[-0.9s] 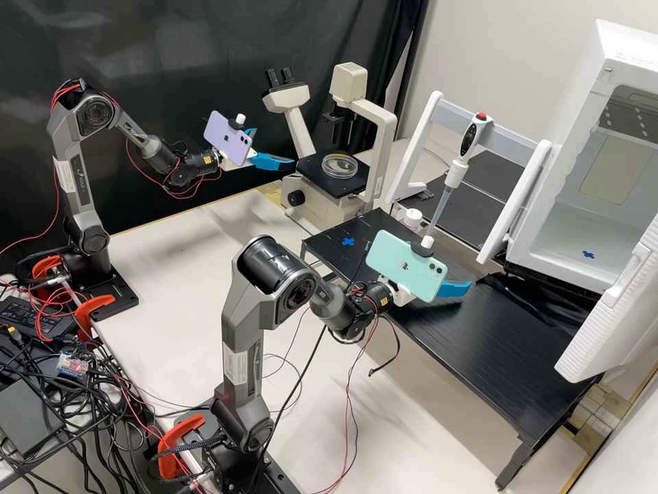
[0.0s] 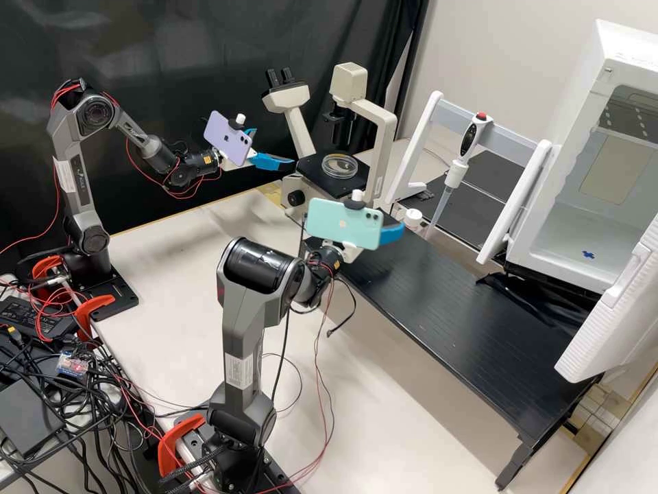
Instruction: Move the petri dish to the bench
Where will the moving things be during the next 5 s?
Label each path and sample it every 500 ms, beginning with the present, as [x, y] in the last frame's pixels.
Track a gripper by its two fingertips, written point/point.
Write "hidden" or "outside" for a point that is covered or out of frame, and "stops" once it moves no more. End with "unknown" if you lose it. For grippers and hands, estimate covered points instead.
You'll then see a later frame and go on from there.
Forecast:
clear petri dish: [339, 166] [339, 166] [339, 166] [339, 166] hidden hidden hidden hidden hidden hidden [352, 230]
robot's right gripper: [405, 227]/[341, 207] [367, 174]/[303, 170] [368, 159]/[307, 157] [370, 165]/[312, 157] [353, 175]/[327, 169] [353, 179]/[326, 172] [353, 179]/[327, 172] [354, 181]/[327, 175] [346, 182]/[318, 176] [354, 208]/[324, 201] [368, 237]/[338, 228]

